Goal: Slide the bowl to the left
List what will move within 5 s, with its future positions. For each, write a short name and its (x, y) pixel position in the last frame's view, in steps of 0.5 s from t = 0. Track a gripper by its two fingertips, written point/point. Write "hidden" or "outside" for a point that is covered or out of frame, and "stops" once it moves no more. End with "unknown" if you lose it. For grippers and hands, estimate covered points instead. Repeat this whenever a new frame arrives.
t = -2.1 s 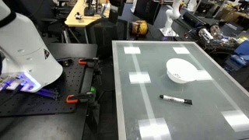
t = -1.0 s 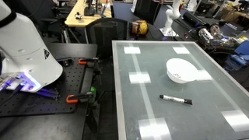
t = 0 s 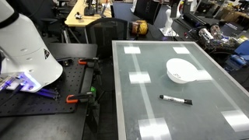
gripper: (186, 14)/(174, 17) (181, 23)/(170, 25) (175, 35)/(165, 35) (174, 37)/(164, 37) (175, 42)/(167, 42) (177, 49)/(169, 49) (178, 54)/(171, 52) (178, 58)/(170, 55) (179, 61)/(171, 59) (176, 64)/(173, 63) (175, 64)/(175, 64)

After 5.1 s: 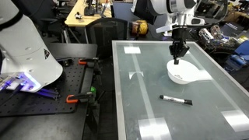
white bowl: (183, 72) (185, 68) (186, 62) (187, 56) (187, 50) (184, 46) (181, 44) (178, 43) (176, 43) (175, 43) (174, 43)
gripper: (176, 64)/(175, 64) (177, 61)/(176, 61) (178, 55)/(178, 55) (179, 50)/(178, 50) (177, 44)/(176, 44) (174, 41)/(174, 41) (172, 39)/(171, 39) (169, 38)/(168, 38) (167, 38)/(167, 38) stops

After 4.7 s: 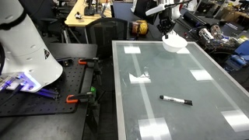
gripper: (166, 38)/(166, 38) (165, 39)/(164, 39) (164, 39)/(163, 39) (164, 39)/(163, 39) (164, 40)/(163, 40) (165, 39)/(163, 39) (169, 37)/(161, 37) (172, 32)/(161, 33) (179, 24)/(167, 26) (184, 21)/(171, 22) (185, 24)/(172, 23)

